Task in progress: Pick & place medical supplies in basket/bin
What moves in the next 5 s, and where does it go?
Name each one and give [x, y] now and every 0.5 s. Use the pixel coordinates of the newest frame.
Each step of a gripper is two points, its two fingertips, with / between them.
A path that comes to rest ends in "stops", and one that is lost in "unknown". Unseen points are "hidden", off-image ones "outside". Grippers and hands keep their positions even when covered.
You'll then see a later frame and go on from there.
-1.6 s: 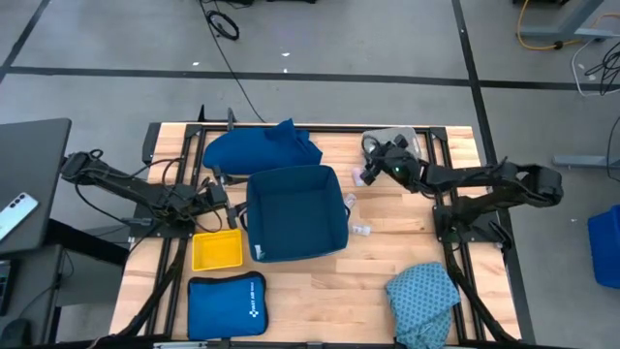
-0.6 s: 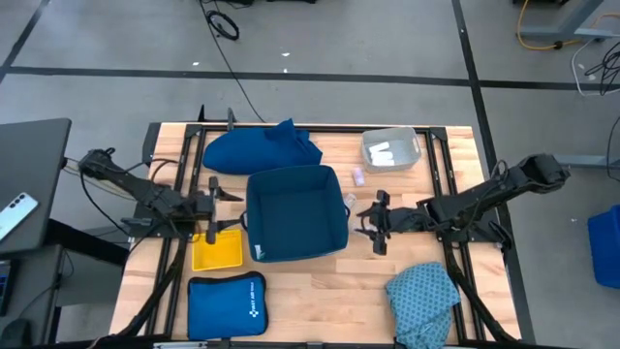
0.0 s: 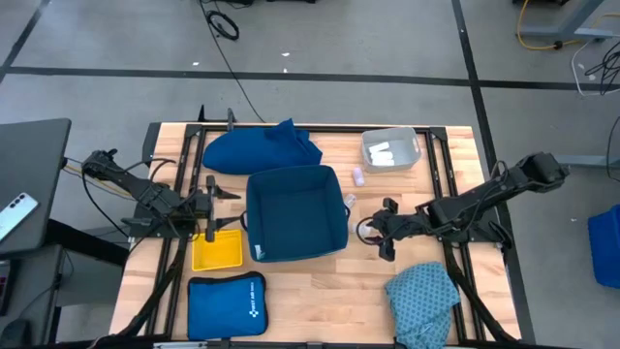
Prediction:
small clear bottle with white label: [360, 230] [360, 230] [360, 230] [359, 232] [357, 234] hidden [339, 192] [313, 197] [305, 208] [310, 213] [314, 214]
robot's left gripper: [242, 197]/[242, 216] [242, 197]/[242, 216] [241, 196]/[242, 215] [241, 195]/[242, 215] [241, 195]/[242, 215] [241, 196]/[242, 215] [242, 196]/[241, 217] [259, 194]/[260, 215] [273, 188]/[273, 208] [297, 194]/[296, 212] [309, 202]/[307, 220]
robot's right gripper: [365, 238]/[367, 225] [366, 237]/[368, 224] [362, 239]/[363, 227] [361, 239]/[362, 230] [361, 241]/[362, 234] [375, 214]/[379, 207] [342, 197]/[346, 188] [315, 202]/[316, 192] [308, 210]/[307, 200] [317, 217]/[315, 208] [320, 218]/[318, 209]

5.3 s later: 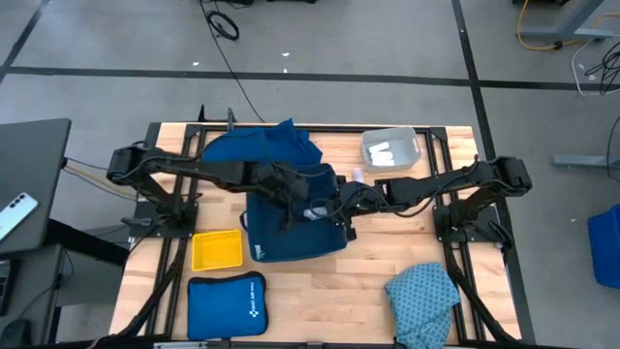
small clear bottle with white label: [315, 213] [315, 212] [315, 210] [316, 208] [314, 203] [311, 198] [314, 195] [316, 195] [290, 190] [257, 205] [241, 222]
robot's left gripper: [312, 201]/[310, 219] [313, 206]/[312, 222] [315, 207]/[314, 219] [314, 205]/[314, 214] [316, 202]/[316, 210] [307, 196]/[307, 205] [314, 191]/[313, 201] [325, 193]/[323, 202] [295, 186]/[293, 196] [262, 208]/[260, 217] [245, 224]/[244, 232]
robot's right gripper: [321, 218]/[319, 209] [320, 217]/[318, 208] [320, 217]/[318, 208] [320, 216]/[319, 207] [315, 217]/[314, 199] [314, 215]/[314, 198] [320, 221]/[317, 204] [371, 217]/[366, 200] [379, 214]/[377, 198] stops

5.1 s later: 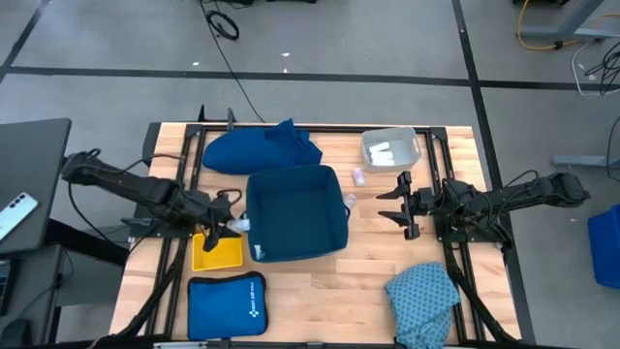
small clear bottle with white label: [238, 225] [223, 233] [216, 240] [215, 246] stops
robot's left gripper: [242, 228]/[240, 236] [227, 237]/[224, 244] [216, 243]/[215, 251] [212, 248]/[212, 257] [214, 245]/[213, 260] [214, 243]/[213, 258] [232, 218]/[232, 235] [244, 185]/[251, 204] [248, 185]/[255, 204] [253, 183]/[259, 203] [254, 185]/[259, 204]
robot's right gripper: [378, 212]/[376, 197] [378, 212]/[376, 198] [377, 211]/[376, 196] [377, 211]/[376, 196] [376, 211]/[375, 197] [372, 203]/[374, 190] [365, 201]/[369, 189] [357, 201]/[359, 188] [356, 207]/[355, 192] [349, 211]/[345, 197] [352, 212]/[351, 204]

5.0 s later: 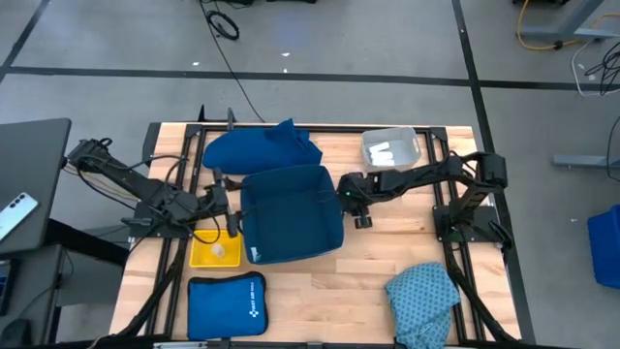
small clear bottle with pink cap: hidden hidden [357, 217] [339, 210] [327, 204] [321, 199] stops
robot's left gripper: [254, 185]/[259, 204] [255, 186]/[260, 206] [257, 189]/[261, 209] [273, 196]/[274, 218] [292, 191]/[291, 213] [309, 184]/[309, 208] [316, 184]/[316, 208] [329, 188]/[328, 212] [331, 191]/[330, 207] stops
robot's right gripper: [352, 212]/[351, 204] [366, 224]/[366, 217] [366, 230]/[367, 221] [334, 214]/[336, 204] [318, 206]/[319, 196] [316, 204]/[317, 194] [316, 206]/[316, 195] [316, 206]/[316, 195] [316, 206]/[316, 195] [316, 206]/[317, 195] [318, 213]/[319, 191]

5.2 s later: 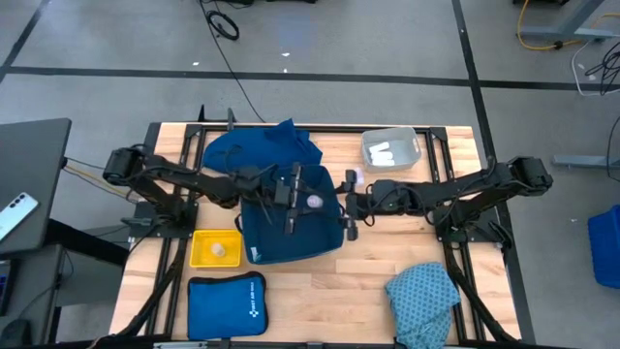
small clear bottle with pink cap: [315, 202] [285, 196] [261, 210] [236, 223] [226, 233] [227, 239] [229, 246] [229, 252] stops
robot's left gripper: [326, 197]/[325, 208] [296, 190]/[296, 200] [259, 196]/[260, 206] [243, 216]/[243, 225] [236, 229]/[236, 238] [238, 232]/[238, 241] [239, 228]/[238, 245] [239, 215]/[240, 233] [244, 208]/[245, 226] stops
robot's right gripper: [320, 216]/[320, 196] [322, 220]/[321, 202] [323, 221]/[322, 204] [325, 227]/[324, 209] [326, 229]/[325, 211] [326, 229]/[325, 211] [327, 224]/[327, 207] [348, 191]/[354, 177] [354, 183]/[361, 171] [353, 182]/[360, 172] [356, 192]/[359, 184]

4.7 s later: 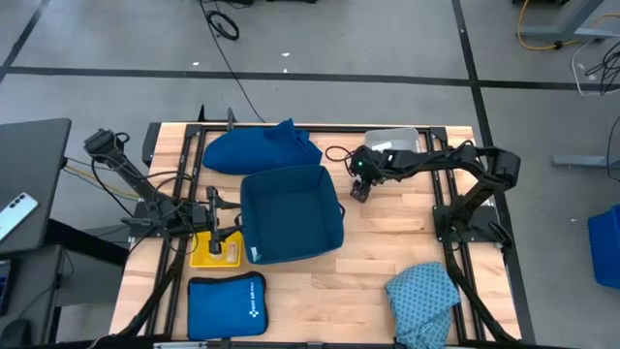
clear plastic tub with white rolls: [392, 148] [388, 158] stops
robot's left gripper: [244, 206]/[246, 224] [244, 206]/[246, 224] [244, 205]/[246, 224] [244, 205]/[246, 224] [244, 205]/[246, 224] [244, 205]/[246, 224] [244, 205]/[246, 224] [244, 206]/[246, 224] [244, 206]/[245, 225] [246, 202]/[247, 221] [251, 190]/[253, 209]
robot's right gripper: [354, 186]/[360, 176] [355, 192]/[357, 186] [353, 197]/[353, 197] [350, 204]/[351, 198] [351, 207]/[354, 194] [355, 200]/[360, 187] [364, 201]/[368, 188] [365, 205]/[366, 193] [361, 214]/[362, 207] [354, 206]/[357, 198] [315, 193]/[317, 184]

